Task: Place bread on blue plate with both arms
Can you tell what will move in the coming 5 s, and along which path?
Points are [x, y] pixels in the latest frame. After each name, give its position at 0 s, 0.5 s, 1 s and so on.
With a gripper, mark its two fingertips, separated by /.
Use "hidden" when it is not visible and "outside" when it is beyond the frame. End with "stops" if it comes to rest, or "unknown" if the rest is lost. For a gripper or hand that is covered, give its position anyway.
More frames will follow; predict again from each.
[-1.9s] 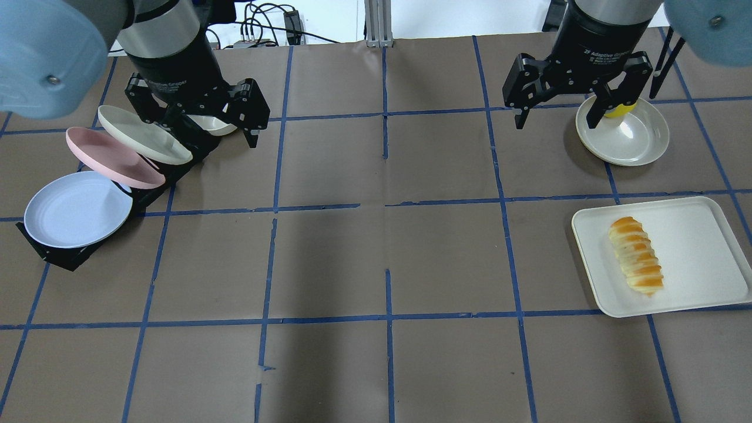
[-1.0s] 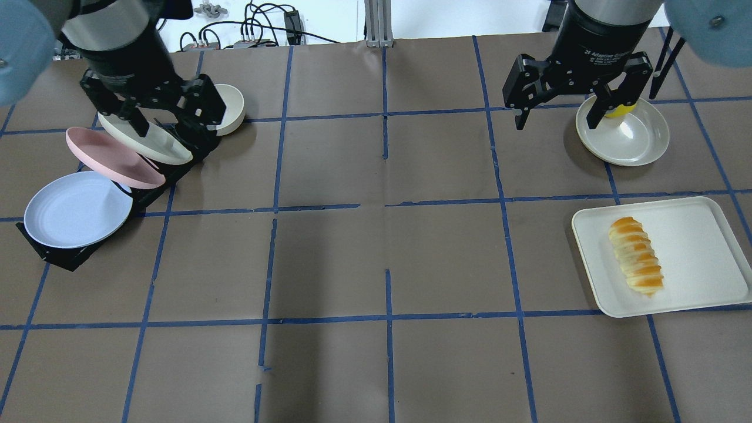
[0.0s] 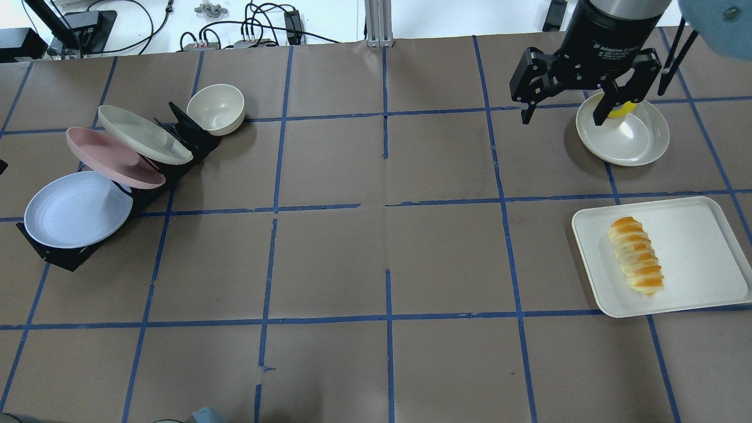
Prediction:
blue plate: [78, 209] [78, 209] [78, 209] [78, 210] [78, 211] [61, 210] [42, 209] [16, 205] [55, 195] [185, 193] [295, 196]
ridged golden bread: [636, 255] [636, 255] [636, 255] [636, 255] [636, 255] [636, 255] [635, 255] [638, 255] [657, 230] [689, 180] [686, 142]
robot's left gripper: outside/[2, 170] outside [24, 189]/[40, 190] [51, 200]/[63, 200] [60, 202]/[63, 201] [45, 194]/[47, 194] [11, 192]/[13, 192] outside [0, 168]/[3, 167] [140, 157]/[144, 156] [273, 177]/[277, 176]
robot's right gripper: [527, 120]/[593, 122] [542, 110]/[609, 111] [600, 130]/[656, 122] [632, 193]/[679, 186] [616, 242]/[657, 238] [618, 253]/[657, 250] [617, 263]/[655, 260] [633, 265]/[642, 264] [652, 242]/[660, 240] [694, 193]/[703, 192] [686, 145]/[693, 145]

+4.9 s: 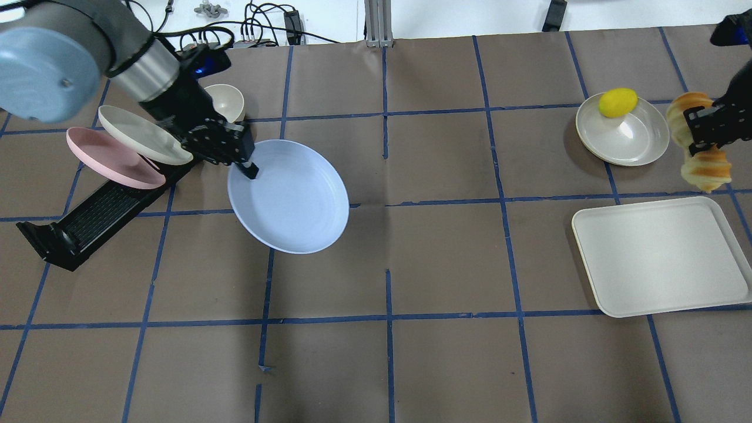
blue plate: [288, 196] [325, 197] [363, 197] [385, 197] stops
ridged golden bread: [699, 142] [629, 141] [559, 140] [498, 146] [451, 161] [406, 176] [387, 187] [384, 191] stops
robot's left gripper: [252, 175]/[256, 175] [327, 176]/[332, 176] [349, 177]/[354, 177] [314, 163]/[345, 159] [226, 153]/[275, 154] [158, 151]/[218, 159] [156, 153]/[217, 160] [153, 158]/[215, 164] stops
robot's right gripper: [694, 153]/[701, 152] [633, 134]/[641, 133] [546, 142]/[552, 142] [502, 155]/[508, 154] [444, 172]/[450, 172] [406, 184]/[411, 183] [385, 194]/[389, 193] [383, 196]/[388, 195] [380, 199]/[385, 198] [366, 201]/[396, 198] [360, 196]/[401, 192]

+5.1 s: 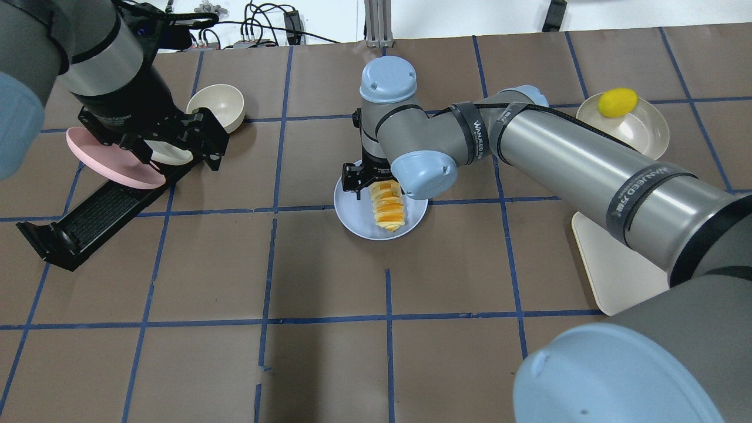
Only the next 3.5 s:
robot's left gripper: [154, 159]/[216, 165] [154, 161]/[217, 166] [156, 153]/[218, 158] [165, 122]/[225, 126] [169, 115]/[229, 119] stops
robot's right gripper: [361, 195]/[402, 190] [377, 156]/[422, 152] [416, 90]/[468, 87] [504, 42]/[564, 43] [539, 53]/[605, 55] [522, 78]/[587, 81] [523, 139]/[590, 142] [529, 152]/[596, 156]

